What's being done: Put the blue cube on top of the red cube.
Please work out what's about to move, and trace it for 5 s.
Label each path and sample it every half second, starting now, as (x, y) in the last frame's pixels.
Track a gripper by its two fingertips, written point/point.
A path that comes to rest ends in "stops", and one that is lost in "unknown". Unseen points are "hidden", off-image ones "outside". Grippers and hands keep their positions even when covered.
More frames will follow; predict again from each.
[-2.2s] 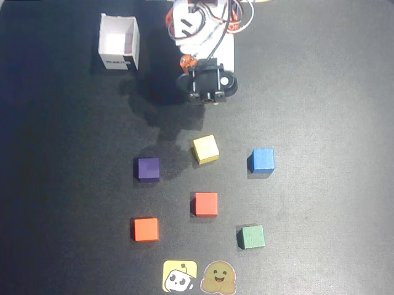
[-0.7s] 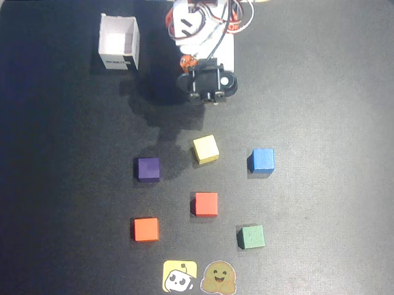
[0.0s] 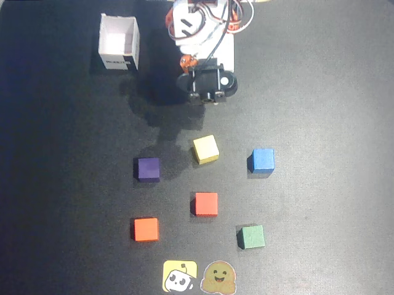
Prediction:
gripper: (206, 109)/(206, 109) (206, 109)/(206, 109) (206, 109)/(206, 109) (206, 109)/(206, 109) (206, 109)/(206, 109) (206, 109)/(206, 109) (219, 114)/(219, 109) (243, 140)/(241, 129) (270, 153)/(267, 139) (276, 161)/(273, 147) (277, 167)/(274, 154)

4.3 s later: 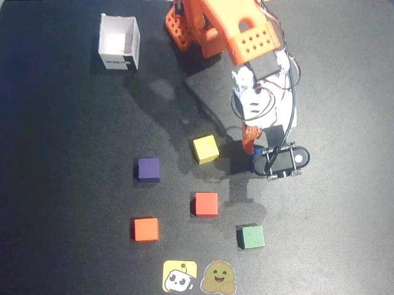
blue cube: (263, 160) (265, 160) (267, 160) (263, 159) (234, 154) hidden hidden (204, 200) stops
gripper: (276, 159)/(274, 145) (276, 164)/(273, 151) (279, 172)/(276, 159) (279, 174)/(277, 165) (250, 174)/(250, 163) (209, 194)/(212, 183) (209, 211)/(212, 200) (209, 215)/(212, 205) (209, 216)/(212, 205) (209, 220)/(213, 204) (209, 216)/(214, 197)

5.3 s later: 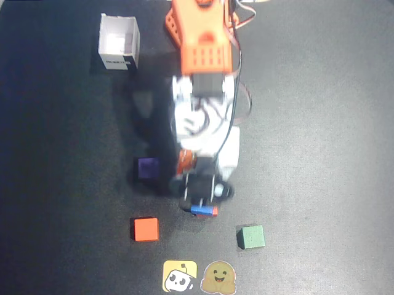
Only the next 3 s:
gripper: (210, 199)/(214, 184) (204, 153)/(204, 153) (202, 128)/(202, 128) (203, 114)/(203, 114) (203, 110)/(203, 110) stops

